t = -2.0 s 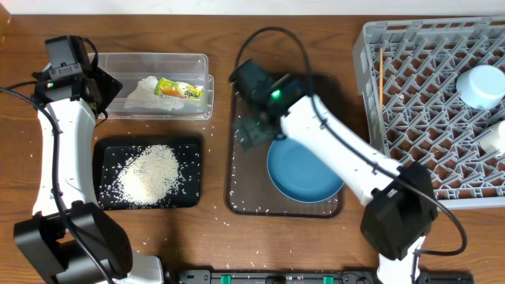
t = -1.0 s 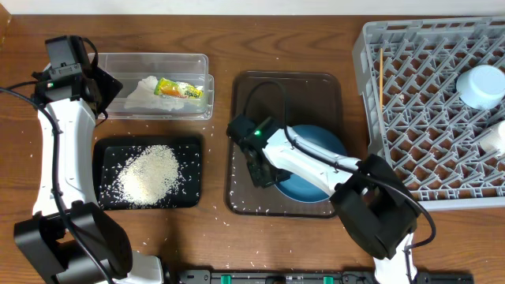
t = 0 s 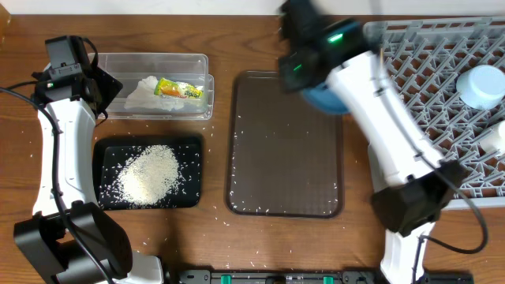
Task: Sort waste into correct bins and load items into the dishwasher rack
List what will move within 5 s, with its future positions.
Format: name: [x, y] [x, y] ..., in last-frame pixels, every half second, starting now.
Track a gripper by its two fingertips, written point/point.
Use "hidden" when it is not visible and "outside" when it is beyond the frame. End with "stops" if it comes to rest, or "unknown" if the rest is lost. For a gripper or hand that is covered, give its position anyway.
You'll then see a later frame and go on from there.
blue plate: [333, 78] [388, 25] [386, 26] [397, 33] [409, 47] [418, 68] [420, 73] stops
right gripper: [301, 89]/[309, 85] [376, 11]/[379, 16] [378, 20]/[381, 24] [387, 34]/[391, 38] [401, 44]/[407, 51] [415, 53]/[426, 66] [422, 51]/[434, 66] [419, 64]/[433, 80] [426, 69]/[440, 85] [422, 68]/[438, 86] [412, 88]/[430, 104]

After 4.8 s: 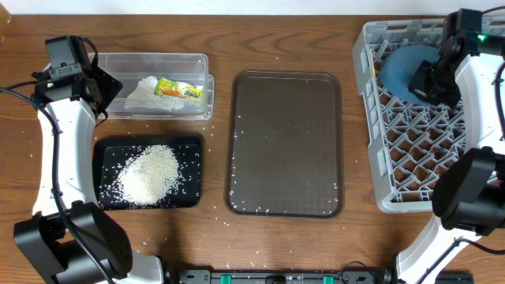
right gripper: [410, 85]/[426, 100] [415, 92]/[436, 109] [389, 105]/[417, 116] [342, 146]/[377, 146] [315, 173]/[353, 164] [317, 182]/[347, 166] [338, 184]/[347, 155] [347, 175]/[392, 163] [361, 164]/[408, 157] [366, 162]/[414, 155] [365, 164]/[413, 156]

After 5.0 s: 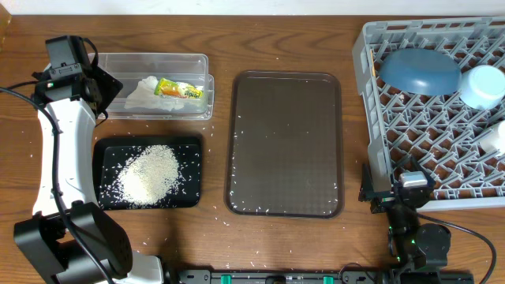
left gripper: [88, 103]/[118, 85] [89, 103]/[119, 86] [89, 104]/[120, 87] [115, 144]/[147, 128] [133, 181]/[166, 163] [126, 189]/[155, 171] [124, 177]/[158, 161] [132, 168]/[168, 157] [136, 164]/[173, 156] stops

